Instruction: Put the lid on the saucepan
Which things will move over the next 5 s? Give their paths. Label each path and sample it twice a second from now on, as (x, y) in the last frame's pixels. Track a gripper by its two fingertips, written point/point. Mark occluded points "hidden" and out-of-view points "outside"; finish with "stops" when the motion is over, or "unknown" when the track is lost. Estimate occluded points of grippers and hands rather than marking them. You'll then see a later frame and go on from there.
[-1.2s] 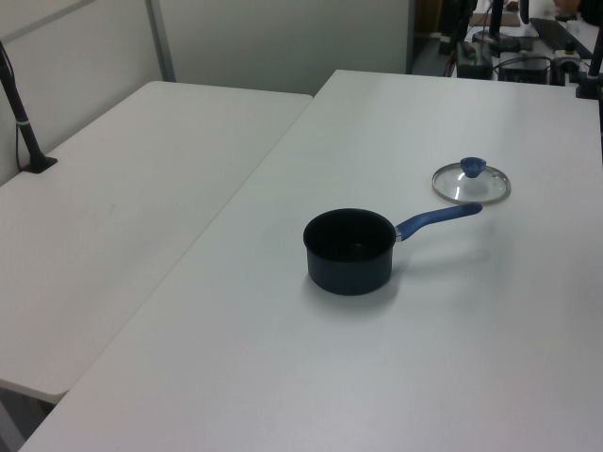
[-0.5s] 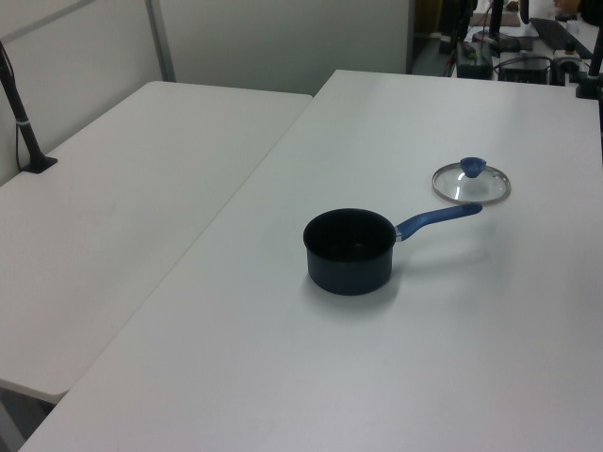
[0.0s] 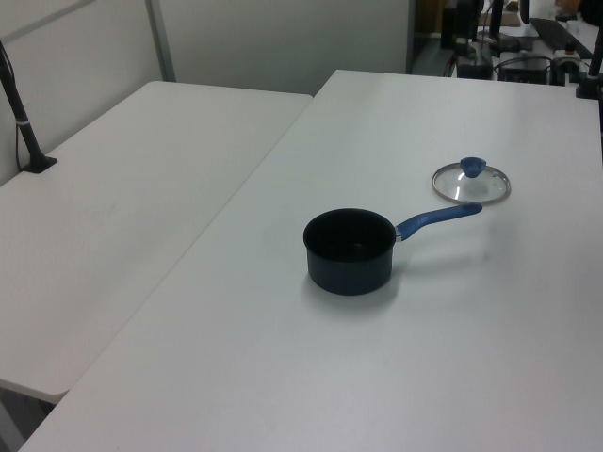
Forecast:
glass lid with blue knob: (471, 182) (471, 182) (471, 182) (471, 182) (468, 179) (447, 166) (383, 159) (347, 211) (347, 228) (349, 234) (349, 234)
gripper: (472, 40)/(464, 57) (485, 102)/(483, 123) (480, 157)/(476, 178) (478, 161)/(473, 180) (475, 167)/(471, 182) (462, 146)/(456, 161) (390, 135)/(375, 150) (356, 199)/(339, 216) (357, 209)/(340, 226) (361, 209)/(338, 234) (383, 140)/(355, 161)

